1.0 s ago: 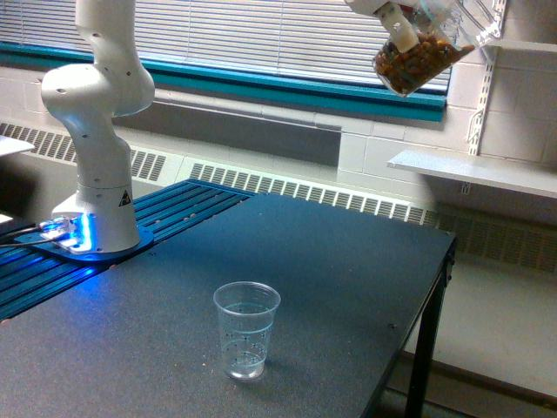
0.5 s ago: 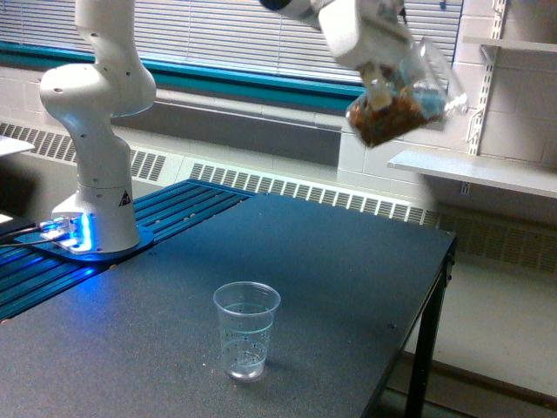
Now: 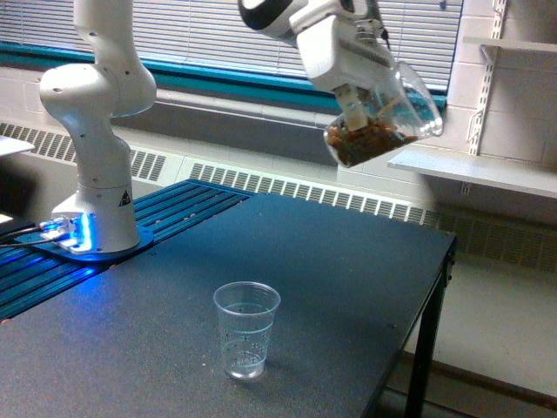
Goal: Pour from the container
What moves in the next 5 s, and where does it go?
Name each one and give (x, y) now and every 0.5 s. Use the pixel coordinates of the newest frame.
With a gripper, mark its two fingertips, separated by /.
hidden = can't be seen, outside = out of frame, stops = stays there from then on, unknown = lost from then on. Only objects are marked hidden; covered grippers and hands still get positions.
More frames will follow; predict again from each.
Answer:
clear plastic container: (383, 117) (327, 141) (279, 174) (235, 202) (209, 220) (195, 230) (189, 236) (189, 239) (190, 241) (190, 242) (193, 237)
brown almonds: (363, 142) (309, 164) (261, 194) (218, 217) (191, 231) (179, 239) (177, 244) (183, 251) (191, 260) (195, 270) (208, 289)
gripper: (368, 139)/(371, 139) (319, 159)/(322, 159) (269, 190)/(273, 191) (227, 217)/(230, 217) (203, 230)/(206, 230) (189, 237)/(192, 238) (184, 242)/(186, 242) (191, 244)/(193, 244) (193, 245)/(195, 245) (186, 245)/(188, 245) (190, 240)/(192, 241)

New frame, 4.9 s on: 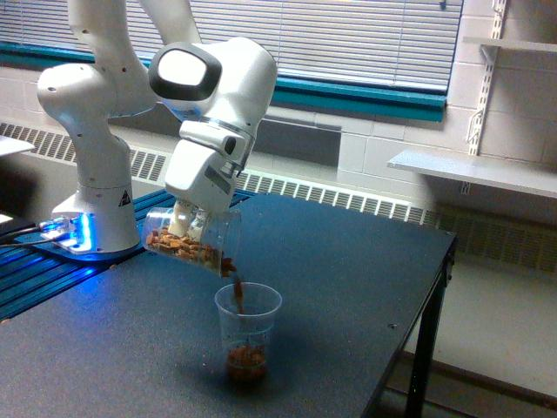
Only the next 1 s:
brown almonds: (205, 286) (216, 303) (227, 323)

